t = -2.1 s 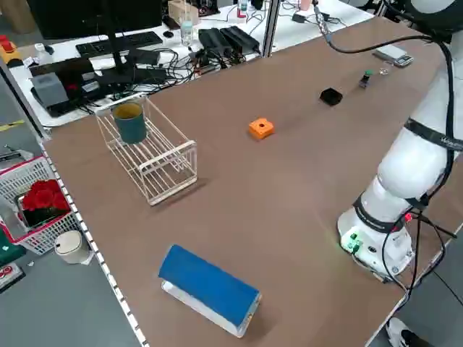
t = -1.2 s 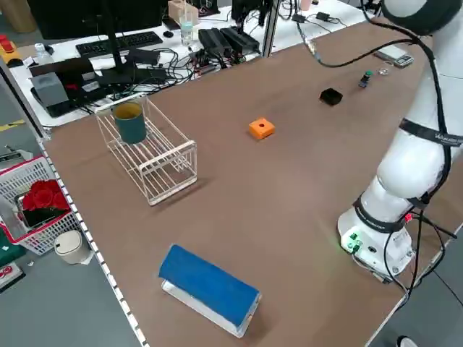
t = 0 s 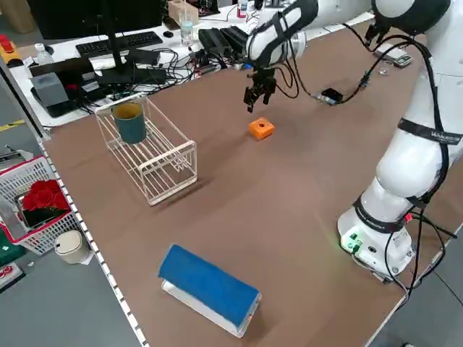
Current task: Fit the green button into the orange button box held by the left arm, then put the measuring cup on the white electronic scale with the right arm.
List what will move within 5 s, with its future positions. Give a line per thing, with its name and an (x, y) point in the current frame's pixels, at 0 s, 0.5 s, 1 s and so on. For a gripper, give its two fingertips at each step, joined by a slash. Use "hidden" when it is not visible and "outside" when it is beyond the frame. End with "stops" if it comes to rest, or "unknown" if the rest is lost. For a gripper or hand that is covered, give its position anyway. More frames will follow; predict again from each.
green push button: (365, 79) (365, 79) (365, 79) (365, 79) (365, 79) (365, 79) (365, 79) (365, 79) (365, 79) (363, 73) (358, 60)
left gripper: (250, 111)/(266, 103) (252, 117)/(269, 109) (255, 122)/(271, 114) (257, 128)/(273, 119) (256, 127)/(273, 119) (256, 127)/(272, 119) (255, 127)/(272, 119) stops
right gripper: (366, 46)/(378, 46) (366, 54)/(378, 53) (366, 61)/(378, 60) (365, 69)/(378, 68) (364, 72)/(376, 71) (364, 75)/(375, 74) (362, 77)/(373, 76) (361, 78)/(371, 77) (363, 78)/(370, 77) (361, 72)/(367, 72) (356, 58)/(362, 58)

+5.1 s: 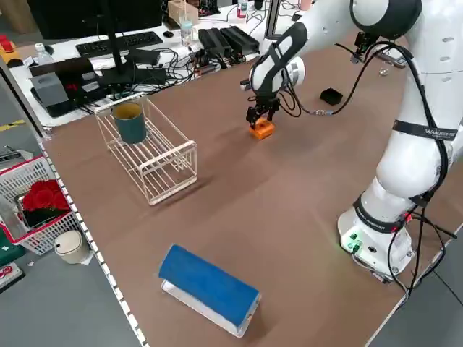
orange button box: (262, 129) (262, 129) (263, 129) (261, 125) (265, 106) (269, 88) (277, 79) (285, 72) (296, 69) (306, 66) (323, 71)
green push button: (357, 57) (345, 73) (333, 89) stops
left gripper: (252, 129)/(269, 121) (254, 131)/(270, 123) (255, 134)/(271, 125) (252, 130)/(268, 121) (256, 111)/(273, 103) (260, 93)/(277, 84) (268, 84)/(285, 75) (277, 77)/(293, 69) (288, 74)/(304, 65) (299, 71)/(314, 62) (316, 75)/(331, 67)
right gripper: (354, 56)/(361, 56) (343, 71)/(350, 71) (332, 86)/(339, 87) (331, 88)/(338, 89) (331, 89)/(338, 89) (331, 89)/(338, 90) (329, 87)/(340, 87) (328, 85)/(342, 84) (341, 61)/(355, 60) (357, 33)/(371, 32) (368, 38)/(382, 38)

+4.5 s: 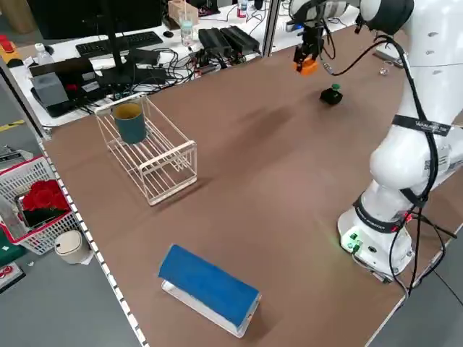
orange button box: (306, 66) (323, 71) (340, 76) (342, 79) (339, 81) (336, 82) (336, 84) (336, 85) stops
left gripper: (299, 71)/(314, 62) (316, 75)/(331, 67) (334, 80)/(348, 73) (336, 83)/(349, 75) (334, 85)/(346, 77) (332, 87)/(343, 78) (332, 88)/(343, 79) stops
right gripper: (357, 33)/(371, 32) (368, 38)/(382, 38) (379, 44)/(393, 44) (381, 48)/(395, 48) (382, 52)/(395, 52) (382, 56)/(396, 56) (381, 59)/(395, 59) (380, 61)/(394, 62) (379, 64)/(393, 65) stops

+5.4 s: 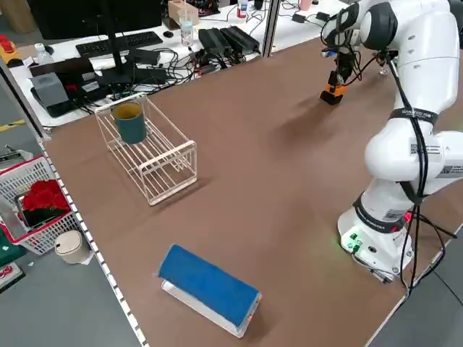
small clear measuring cup: (385, 69) (385, 69) (385, 69) (385, 69) (385, 69) (384, 67) (382, 63) (380, 60) (380, 60) (382, 57) (387, 51)
left gripper: (331, 92)/(342, 83) (331, 92)/(342, 83) (330, 92)/(341, 84) (330, 93)/(341, 84) (330, 93)/(341, 84) (330, 92)/(341, 83) (329, 91)/(342, 82) (329, 90)/(343, 81) (328, 88)/(343, 79) (328, 84)/(343, 75) (329, 78)/(343, 69)
right gripper: (379, 67)/(392, 69) (380, 67)/(391, 69) (380, 67)/(391, 69) (381, 67)/(390, 69) (381, 67)/(390, 68) (380, 65)/(389, 66) (378, 61)/(387, 63) (377, 58)/(386, 60) (376, 58)/(385, 60) (378, 55)/(387, 57) (383, 48)/(392, 50)

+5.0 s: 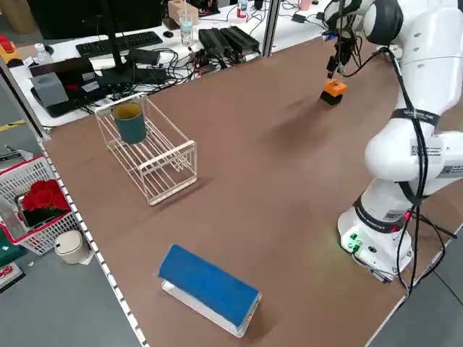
left gripper: (329, 78)/(343, 69) (332, 78)/(341, 73) (336, 79)/(340, 76) (337, 80)/(339, 78) (336, 81)/(339, 80) (336, 83)/(338, 81) stops

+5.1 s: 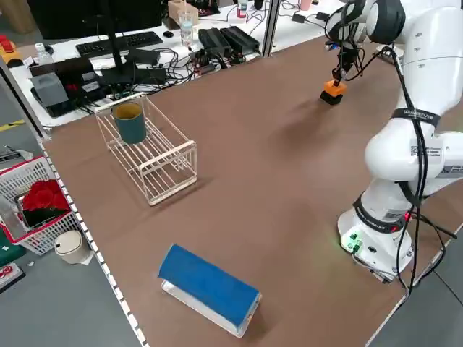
left gripper: (336, 86)/(338, 85) (336, 86)/(338, 85) (336, 87)/(338, 85) (335, 86)/(337, 85) (335, 86)/(337, 85) (334, 86)/(337, 84) (334, 85)/(336, 84) (334, 85)/(336, 83) (334, 84)/(336, 83) (333, 80)/(335, 78) (331, 74)/(333, 72)
right gripper: (386, 46)/(396, 48) (385, 46)/(397, 47) (384, 45)/(397, 47) (384, 44)/(397, 45) (384, 43)/(397, 44) (384, 41)/(397, 42) (384, 38)/(397, 40) (384, 37)/(397, 38) stops

